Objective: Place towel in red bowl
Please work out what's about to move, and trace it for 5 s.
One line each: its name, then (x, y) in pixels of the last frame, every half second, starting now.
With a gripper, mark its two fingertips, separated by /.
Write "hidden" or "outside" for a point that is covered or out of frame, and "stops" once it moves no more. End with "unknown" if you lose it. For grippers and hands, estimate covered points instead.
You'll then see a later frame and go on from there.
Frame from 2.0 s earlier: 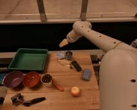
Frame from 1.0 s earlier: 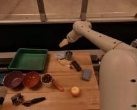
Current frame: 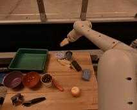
robot's right gripper: (61, 46)/(71, 41) (63, 44)/(72, 38) (63, 45)/(71, 39) (56, 48)/(63, 41) (55, 51)/(62, 44) (55, 51)/(62, 44) (54, 55)/(61, 49) (54, 55)/(61, 49) (54, 57)/(61, 51) (55, 59)/(63, 53) (56, 60)/(62, 55)

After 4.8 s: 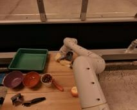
blue-grey towel: (61, 56) (60, 56) (58, 56) (58, 55) (58, 52) (57, 48) (53, 49) (51, 49) (49, 51) (41, 60) (35, 67)
yellow banana peel: (65, 63) (63, 64) (62, 65) stops
robot's right gripper: (55, 60)/(62, 55) (57, 59)/(61, 56) (58, 58)/(60, 57) (57, 58)/(58, 56) (57, 52)/(59, 51) (58, 50)/(60, 49) (56, 51)/(57, 49) (53, 52)/(54, 50) (50, 53)/(51, 51) (43, 61)/(43, 59) (36, 70)/(37, 67)

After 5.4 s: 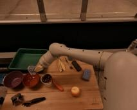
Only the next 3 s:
blue-grey towel: (32, 70) (28, 74) (24, 78) (25, 80) (30, 80) (34, 81) (34, 80)
robot's right gripper: (34, 72)/(35, 69) (30, 76)/(30, 73) (26, 81)/(26, 78) (24, 83)/(25, 77) (28, 84)/(30, 73) (27, 83)/(29, 73) (25, 76)/(27, 64)

